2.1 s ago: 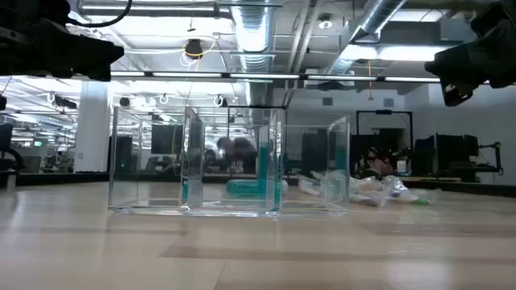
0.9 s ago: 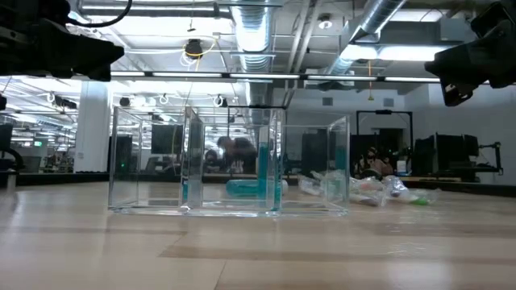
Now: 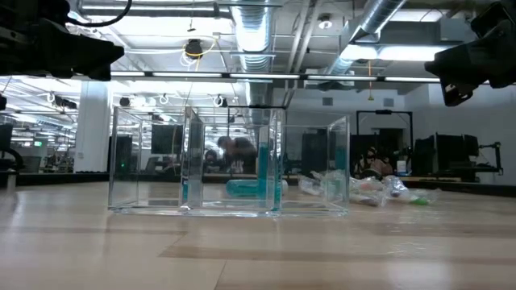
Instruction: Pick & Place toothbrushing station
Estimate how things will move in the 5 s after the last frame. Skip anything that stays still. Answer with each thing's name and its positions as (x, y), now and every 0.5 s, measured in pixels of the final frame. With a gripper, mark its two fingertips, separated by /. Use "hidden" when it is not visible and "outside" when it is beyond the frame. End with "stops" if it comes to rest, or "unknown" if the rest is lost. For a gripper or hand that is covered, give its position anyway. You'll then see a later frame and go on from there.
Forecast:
robot's left gripper: (122, 53)/(113, 50) (126, 55)/(119, 52) (126, 13)/(121, 8) outside outside outside (212, 40)/(214, 32) (157, 84)/(158, 81) (112, 99)/(114, 95) (103, 113)/(105, 110) (105, 111)/(107, 109)
robot's right gripper: (431, 63)/(424, 69) (431, 63)/(424, 69) outside outside outside outside outside (329, 25)/(330, 30) (263, 41)/(265, 46) (255, 80)/(257, 85) (247, 77)/(249, 85)

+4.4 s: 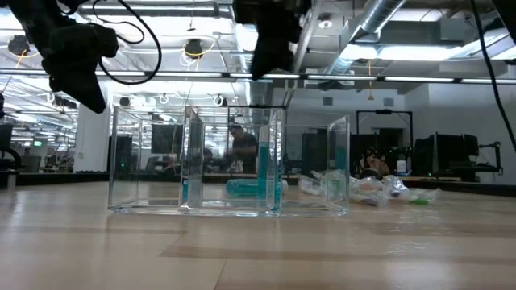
blue mouthwash bottle: (264, 164) (264, 164) (264, 164) (264, 164) (264, 164) (268, 164) (269, 163) (259, 115) (248, 67) (243, 39) (247, 39)
robot's left gripper: (103, 113)/(104, 110) (105, 112)/(106, 109) (106, 111)/(108, 109) (106, 111)/(108, 109) (106, 111)/(108, 109) (106, 111)/(108, 109) (106, 111)/(108, 109) (106, 111)/(108, 109) (107, 111)/(110, 108) (109, 110)/(112, 108) (125, 99)/(128, 94)
robot's right gripper: (254, 75)/(255, 80) (249, 74)/(251, 83) (253, 79)/(259, 97) (262, 109)/(267, 121) (260, 111)/(265, 122) (272, 136)/(276, 145) (270, 138)/(273, 145) (265, 129)/(267, 133) (239, 37)/(241, 45) outside/(248, 11) outside

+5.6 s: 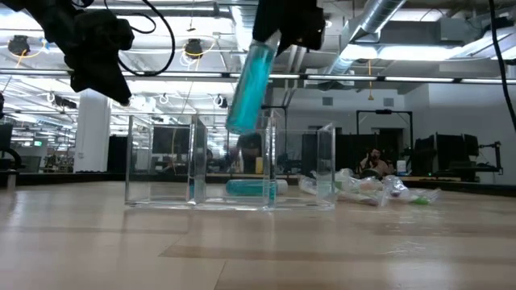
clear acrylic organizer: (231, 163) (231, 163) (235, 163) (248, 163) (253, 164) stops
blue mouthwash bottle: (253, 81) (239, 44) (261, 111) (268, 129) (269, 134) (271, 135) (265, 136) (247, 156) stops
robot's left gripper: (128, 103)/(130, 99) (143, 101)/(145, 96) (147, 104)/(150, 99) (151, 101)/(153, 96) (153, 99)/(156, 93) (154, 98)/(157, 93) (156, 96)/(159, 91) (157, 95)/(160, 90) (156, 94)/(158, 88) (154, 95)/(156, 89) (141, 119)/(143, 114)
robot's right gripper: (260, 44)/(263, 57) (251, 17)/(254, 30) (264, 78)/(267, 85) (272, 103)/(275, 109) (270, 108)/(273, 113) (272, 110)/(275, 115) (267, 110)/(270, 115) (259, 109)/(262, 113) (256, 104)/(259, 110) (234, 89)/(234, 90) (233, 89)/(233, 89)

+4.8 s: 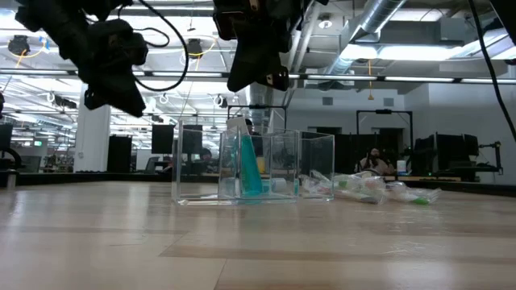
clear acrylic organizer: (254, 165) (254, 165) (272, 165) (290, 166) (308, 166) (327, 167) stops
blue mouthwash bottle: (246, 156) (246, 156) (266, 158) (286, 161) (306, 163) (325, 164) stops
plastic-wrapped green toothbrush: (410, 193) (410, 193) (415, 193) (420, 193) (424, 193) (438, 192) stops
plastic-wrapped toothbrushes: (347, 187) (347, 187) (357, 187) (367, 186) (377, 186) (400, 185) stops
robot's left gripper: (142, 116)/(144, 111) (144, 117)/(146, 112) (146, 116)/(148, 110) (146, 115)/(149, 110) (133, 131)/(136, 126) (138, 116)/(140, 109) (167, 92)/(168, 84) (229, 94)/(231, 84) (244, 142)/(249, 131) (253, 169)/(259, 159) (243, 191)/(248, 183)
robot's right gripper: (233, 89)/(233, 89) (236, 108)/(236, 108) (242, 119)/(242, 119) (262, 131)/(262, 131) (292, 134)/(292, 134) (314, 112)/(314, 112) (289, 59)/(289, 59) (293, 27)/(293, 27) (305, 18)/(305, 18) (318, 12)/(318, 12) (318, 14)/(318, 14)

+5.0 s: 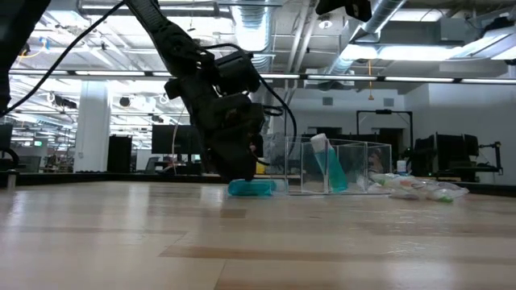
blue mouthwash bottle: (256, 188) (259, 188) (259, 165) (260, 113) (255, 29) (258, 18) (260, 18) (260, 16) (260, 15) (259, 11) (259, 8)
robot's left gripper: (243, 191)/(248, 183) (243, 196)/(247, 190) (244, 192)/(246, 189) (254, 116)/(256, 113) (246, 24)/(247, 20) (253, 25)/(254, 21) (253, 24)/(254, 19) (252, 28)/(253, 23) (253, 27)/(254, 22) (254, 24)/(255, 20) (255, 20)/(256, 16)
robot's right gripper: (318, 14)/(318, 14) (318, 12)/(318, 12) (318, 14)/(318, 14) (312, 9)/(312, 9) outside outside/(270, 3) outside/(271, 11) outside/(273, 11) outside/(273, 6) outside/(271, 4) outside/(270, 0)

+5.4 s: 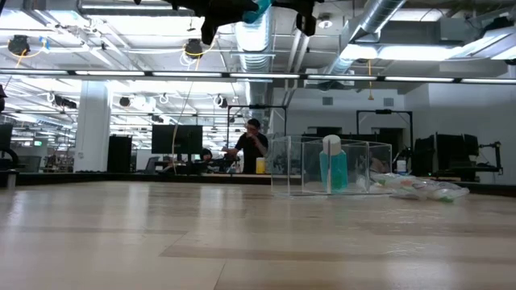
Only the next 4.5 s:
blue mouthwash bottle: (259, 6) (257, 8) (257, 8) (249, 142) (264, 183) stops
robot's left gripper: (255, 18)/(256, 14) (255, 21)/(256, 14) (254, 25)/(255, 13) (250, 35)/(252, 21) (241, 85)/(245, 75) (249, 140)/(249, 136) (270, 145)/(268, 147) (274, 176)/(268, 182) (274, 180)/(268, 186) (276, 189)/(275, 192)
robot's right gripper: outside outside outside/(259, 2) (270, 1)/(270, 1) outside/(278, 1) outside/(278, 10) outside/(278, 6) outside outside outside

